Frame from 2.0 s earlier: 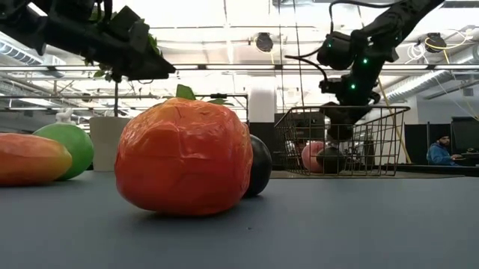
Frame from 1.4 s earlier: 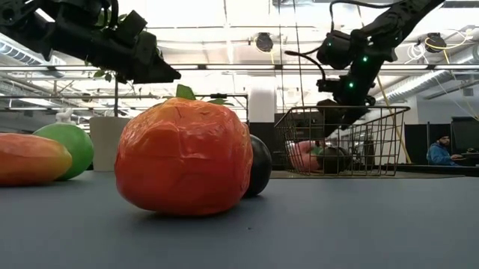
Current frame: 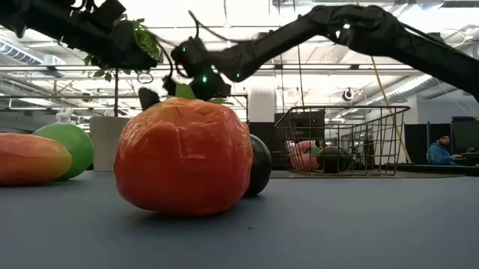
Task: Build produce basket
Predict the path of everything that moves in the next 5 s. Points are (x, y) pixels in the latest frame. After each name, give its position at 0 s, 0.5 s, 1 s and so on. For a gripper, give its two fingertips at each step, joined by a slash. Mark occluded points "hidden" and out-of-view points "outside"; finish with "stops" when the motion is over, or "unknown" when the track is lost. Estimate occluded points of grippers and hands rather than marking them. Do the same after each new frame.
pink peach: hidden hidden hidden hidden (209, 68) (258, 66) (279, 69) (284, 73) (299, 102) (329, 128) (352, 155)
robot's left gripper: (151, 68)/(158, 65) (153, 57)/(160, 54) (154, 55)/(161, 52) (153, 63)/(159, 60) (156, 64)/(161, 59) (171, 76)/(178, 72) (181, 76)/(189, 67) (180, 79)/(189, 70) (169, 107)/(178, 103) stops
robot's right gripper: (139, 127)/(166, 137) (139, 137)/(165, 146) (134, 159)/(158, 167) (137, 155)/(155, 160) (191, 80)/(207, 84) (263, 67)/(276, 76) (283, 76)/(292, 82) (285, 80)/(295, 83) (302, 107)/(313, 107) (333, 133)/(342, 131) (334, 126)/(347, 124)

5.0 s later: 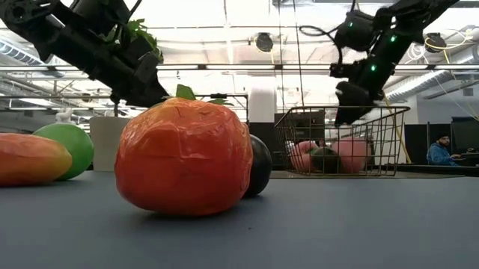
pink peach: (352, 155) (361, 154) (367, 154) stops
dark avocado: (244, 166) (244, 166) (244, 166) (245, 166) (253, 149) (280, 94) (318, 79) (336, 130) (336, 143) (335, 156) (335, 161)
robot's left gripper: (169, 109)/(176, 106) (167, 111)/(175, 108) (164, 117)/(171, 114) (158, 123)/(166, 121) (158, 123)/(166, 121) (155, 126)/(163, 124) (155, 126)/(162, 123) (157, 124)/(165, 121) (156, 125)/(164, 122) (159, 122)/(167, 119) (163, 117)/(171, 114)
robot's right gripper: (334, 126)/(347, 124) (302, 40)/(299, 62) (278, 83)/(244, 98) (250, 154)/(214, 157) (243, 163)/(224, 165) (271, 62)/(265, 61) (316, 90)/(322, 86) (331, 135)/(338, 135) (318, 118)/(325, 121) (277, 41)/(269, 66) (210, 62)/(180, 105)

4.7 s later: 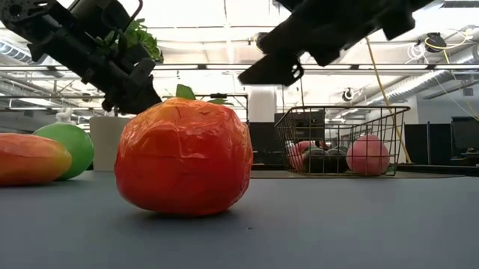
red-orange persimmon: (184, 155) (184, 156) (188, 156) (202, 153) (222, 148) (185, 145) (147, 141) (109, 138) hidden hidden hidden
robot's left gripper: (162, 118)/(170, 114) (163, 117)/(171, 114) (158, 123)/(166, 120) (158, 123)/(166, 119) (158, 122)/(166, 117) (158, 121)/(166, 117) (153, 127)/(160, 124) (151, 129)/(158, 126) (149, 130)/(157, 127) (149, 120)/(156, 116) (132, 115)/(140, 111)
robot's right gripper: (253, 45)/(237, 81) (219, 90)/(165, 143) (214, 107)/(167, 146) (260, 72)/(233, 87) (260, 38)/(246, 58) (258, 54)/(219, 103) (232, 107)/(161, 168) (203, 113)/(156, 163) (111, 93)/(116, 138) (80, 64)/(109, 87) (79, 53)/(112, 75)

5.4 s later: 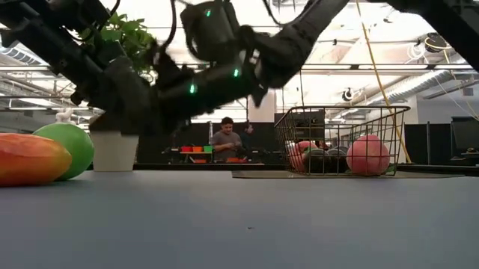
red-orange mango: (15, 159) (15, 159) (15, 159) (15, 159) (15, 159) (15, 159) (15, 159) (14, 158) (10, 158) (37, 155) (160, 112)
green mango: (60, 152) (60, 152) (60, 152) (49, 152) (30, 152) (15, 152) (13, 152) (32, 152) (43, 152) stops
robot's left gripper: (133, 116)/(141, 112) (130, 108)/(139, 103) (131, 97)/(139, 92) (138, 80)/(142, 73) (114, 103)/(117, 95) (97, 125)/(102, 118) (94, 136)/(101, 131) (112, 124)/(117, 118) (115, 122)/(119, 116) (113, 124)/(117, 118) (100, 131)/(105, 126)
robot's right gripper: (95, 119)/(125, 128) (63, 104)/(94, 122) (57, 117)/(88, 138) (62, 130)/(87, 146) (66, 102)/(89, 122) (49, 101)/(74, 125) outside/(44, 126) (11, 140)/(51, 150) (26, 148)/(53, 154) (45, 148)/(62, 152) (183, 99)/(188, 99)

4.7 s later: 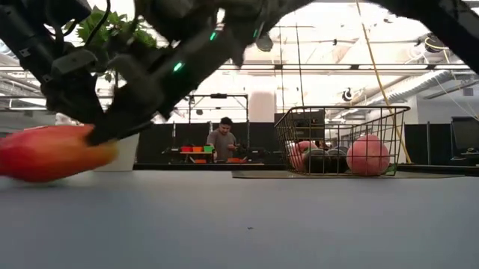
red-orange mango: (55, 153) (231, 85) (272, 109) (313, 133) (313, 142) stops
green mango: (40, 152) (41, 152) (40, 152) (39, 152) (39, 152) (39, 152) (39, 152) (39, 152) (50, 148) (104, 125) (171, 56)
robot's left gripper: (104, 130)/(109, 125) (104, 128)/(110, 122) (121, 114)/(125, 107) (133, 99)/(138, 88) (91, 110)/(101, 92) (67, 118)/(83, 104) (50, 139)/(71, 128) (39, 151)/(60, 140) (45, 156)/(61, 150) (112, 125)/(123, 109) (176, 56)/(177, 33)
robot's right gripper: (94, 137)/(105, 139) (246, 81)/(251, 78) (322, 113)/(329, 110) (322, 119)/(333, 116) outside/(296, 16) outside/(280, 26) outside/(278, 21) outside/(277, 20) outside/(277, 21) (267, 6)/(273, 32) (254, 24)/(252, 41)

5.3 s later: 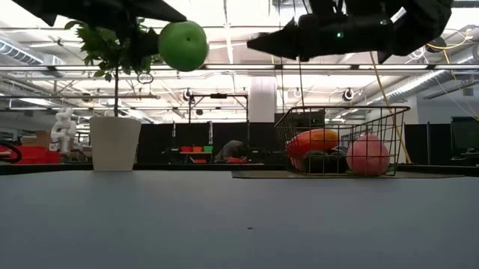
green mango: (183, 46) (198, 37) (216, 34) (216, 40) (216, 37) (216, 39) (216, 40) (216, 37) (216, 28) (225, 22) (232, 20)
robot's left gripper: (185, 47)/(187, 22) (199, 38)/(200, 13) (213, 33)/(215, 9) (213, 38)/(217, 14) (213, 40)/(217, 14) (213, 41)/(217, 16) (213, 42)/(217, 16) (213, 42)/(217, 16) (213, 30)/(215, 1) (223, 18)/outside (230, 5)/outside
robot's right gripper: (247, 44)/(252, 47) (244, 28)/(247, 39) (236, 12)/(237, 30) (233, 30)/(242, 27) (238, 47)/(252, 41) (241, 58)/(251, 50) (233, 48)/(240, 34) (222, 38)/(233, 19) (215, 22)/(229, 14) (210, 11)/(224, 25) (210, 25)/(222, 38)

